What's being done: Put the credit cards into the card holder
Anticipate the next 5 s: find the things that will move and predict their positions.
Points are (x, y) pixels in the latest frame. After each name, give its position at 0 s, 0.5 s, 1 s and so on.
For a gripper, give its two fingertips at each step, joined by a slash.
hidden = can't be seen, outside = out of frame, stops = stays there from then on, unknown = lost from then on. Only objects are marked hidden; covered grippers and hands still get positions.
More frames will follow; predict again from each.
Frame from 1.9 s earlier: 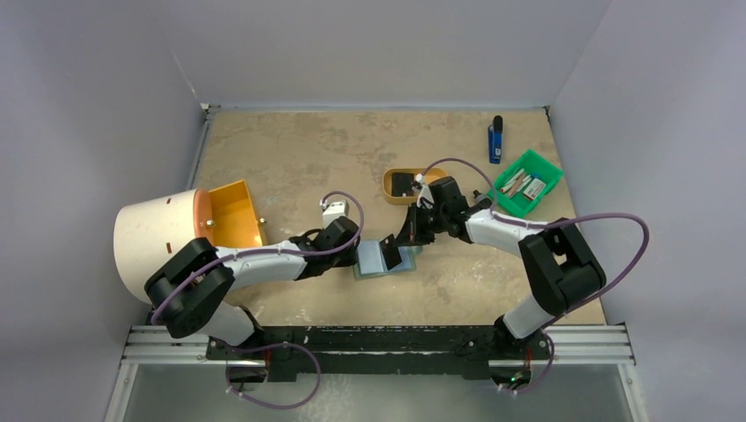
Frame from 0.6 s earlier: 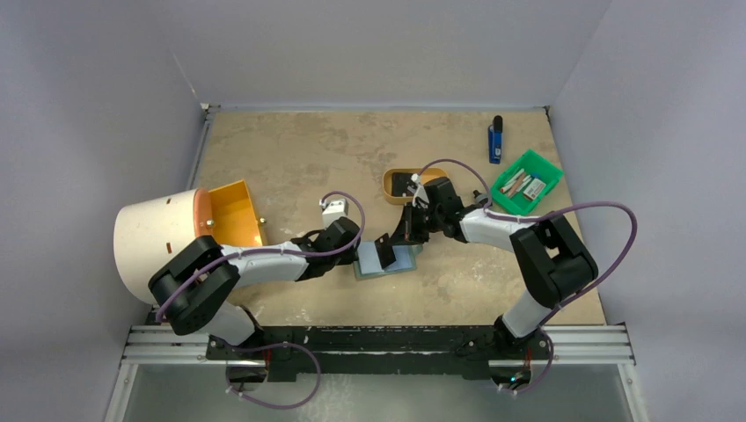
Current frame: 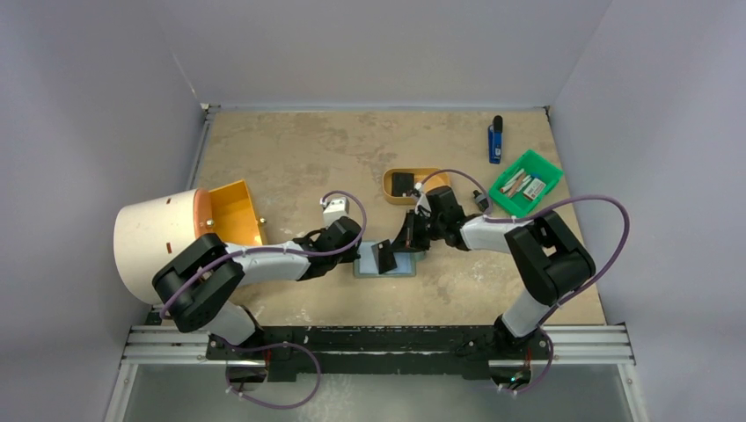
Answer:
black credit card: (385, 256) (383, 256) (380, 254) (378, 255) (373, 256) (370, 258) stops
robot's left gripper: (354, 249)/(355, 249) (354, 249)/(355, 249) (354, 249)/(355, 249) (352, 250)/(353, 250) (352, 250)/(353, 250) (353, 250)/(354, 250) (353, 250)/(354, 250) (341, 253)/(345, 252) (362, 237)/(366, 236) (369, 248)/(371, 248) (370, 248)/(372, 248)
robot's right gripper: (389, 249)/(389, 249) (388, 249)/(388, 249) (386, 248)/(386, 248) (384, 249)/(384, 249) (380, 250)/(380, 250) (376, 250)/(379, 252) (373, 249)/(379, 253) (378, 237)/(389, 240) (398, 252)/(406, 253) stops

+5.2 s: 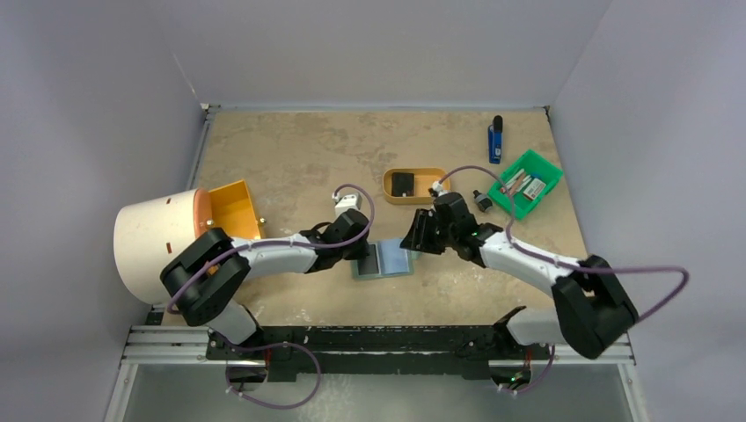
black credit card: (402, 184) (402, 184) (402, 184) (402, 184) (402, 184) (404, 184) (406, 184) (408, 182) (411, 165) (415, 182) (417, 222)
robot's left gripper: (365, 248)/(368, 247) (340, 228)/(359, 224) (337, 233)/(354, 230) (339, 236)/(355, 234) (340, 237)/(355, 234) (340, 237)/(355, 235) (340, 237)/(355, 235) (341, 238)/(355, 235) (340, 236)/(354, 234) (339, 234)/(353, 232) (360, 237)/(377, 236)
robot's right gripper: (402, 244)/(413, 246) (417, 181)/(436, 189) (407, 173)/(423, 179) (406, 181)/(418, 185) (408, 182)/(414, 184) (411, 182)/(415, 183) (414, 180)/(416, 181) (415, 178)/(415, 178) (419, 165)/(419, 165) (414, 163)/(414, 163) (422, 217)/(422, 217)

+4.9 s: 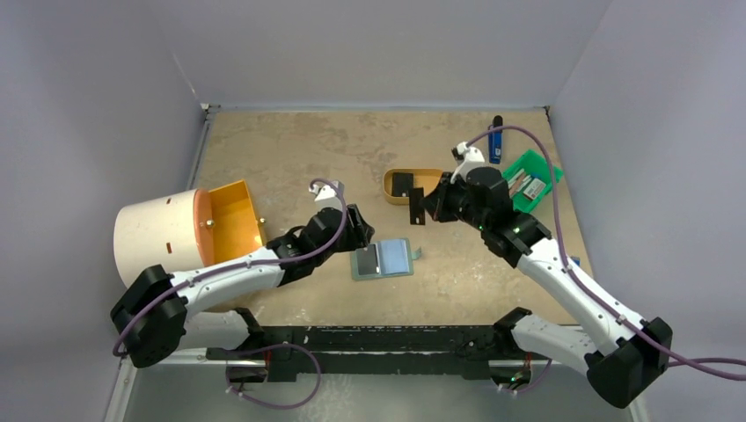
black credit card: (417, 206) (413, 240) (408, 259) (411, 262) (411, 265) (407, 262) (410, 259) (422, 260) (426, 259) (424, 261) (412, 264)
robot's left gripper: (357, 232)/(372, 230) (357, 238)/(375, 238) (368, 241)/(382, 242) (369, 244)/(381, 244) (369, 245)/(381, 246) (369, 246)/(380, 247) (369, 246)/(381, 246) (385, 239)/(405, 243) (377, 249)/(397, 255) (386, 251)/(388, 252) (385, 251)/(386, 251)
robot's right gripper: (421, 201)/(421, 201) (417, 229)/(417, 229) (411, 253)/(411, 253) (415, 255)/(415, 255) (415, 258)/(415, 258) (409, 255)/(409, 255) (409, 253)/(409, 253) (428, 252)/(428, 252) (430, 253)/(430, 253) (430, 253)/(430, 253) (411, 255)/(411, 255)

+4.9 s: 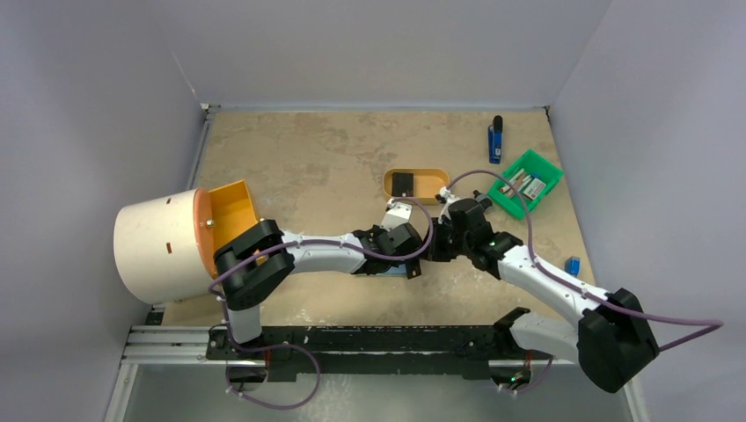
black credit card: (414, 263) (407, 267) (407, 267) (403, 267) (397, 265) (392, 264) (386, 262) (384, 261) (382, 259) stops
robot's left gripper: (385, 251)/(386, 251) (384, 251)/(385, 251) (383, 251)/(384, 251) (378, 249)/(387, 251) (370, 240)/(383, 242) (359, 228)/(373, 229) (369, 235)/(378, 235) (356, 245)/(359, 245) (354, 248)/(356, 248) (351, 247)/(353, 247) (344, 252)/(345, 252)
robot's right gripper: (415, 253)/(415, 253) (409, 257)/(409, 257) (410, 258)/(410, 258) (405, 257)/(405, 257) (400, 257)/(400, 257) (390, 250)/(390, 250) (388, 252)/(388, 252) (391, 248)/(391, 248) (385, 247)/(385, 247) stops

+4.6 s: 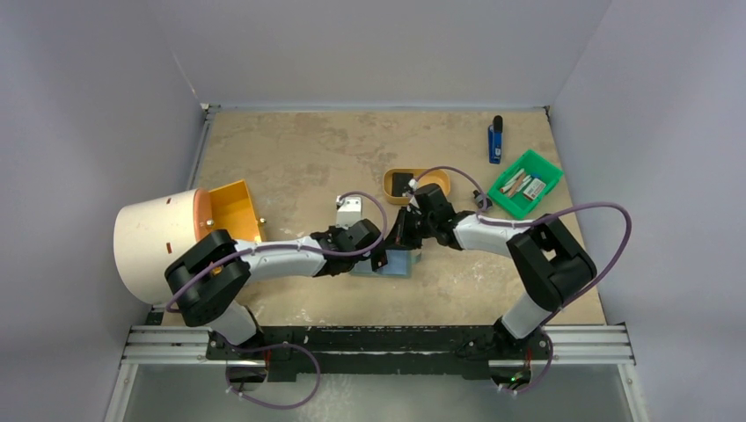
robot's left gripper: (350, 246)/(351, 246) (345, 252)/(346, 252) (349, 252)/(350, 252) (351, 252)/(352, 252) (351, 253)/(352, 253) (353, 255)/(354, 255) (348, 261)/(350, 260) (337, 231)/(349, 229) (355, 237)/(358, 237) (361, 238)/(362, 237) (350, 240)/(351, 240)
robot's right gripper: (382, 246)/(382, 246) (384, 248)/(384, 248) (384, 250)/(384, 250) (380, 251)/(380, 251) (376, 251)/(376, 251) (376, 252)/(376, 252) (374, 250)/(386, 257) (399, 197)/(415, 201) (405, 202)/(417, 204) (411, 183)/(426, 189) (408, 182)/(421, 188)

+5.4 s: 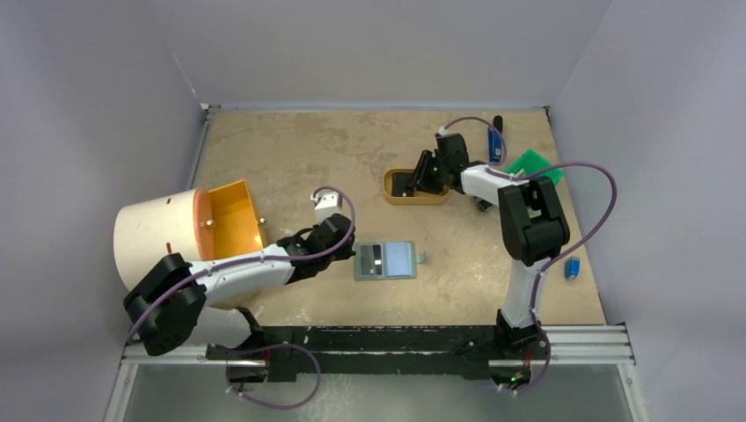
black credit card: (402, 184) (404, 184) (407, 183) (411, 178) (414, 187) (411, 228) (409, 248) stops
robot's left gripper: (349, 243)/(350, 243) (349, 244)/(350, 244) (349, 244)/(350, 244) (346, 244)/(347, 244) (347, 237)/(348, 237) (361, 244)/(367, 243) (368, 248)/(374, 248) (369, 250)/(376, 249) (374, 251)/(382, 250) (383, 250)/(390, 250) (383, 237)/(391, 236)
robot's right gripper: (408, 184)/(417, 187) (411, 184)/(416, 186) (416, 181)/(416, 181) (419, 178)/(419, 178) (422, 167)/(422, 167) (417, 230)/(417, 230) (413, 242)/(413, 242) (414, 244)/(414, 244) (416, 244)/(416, 244) stops

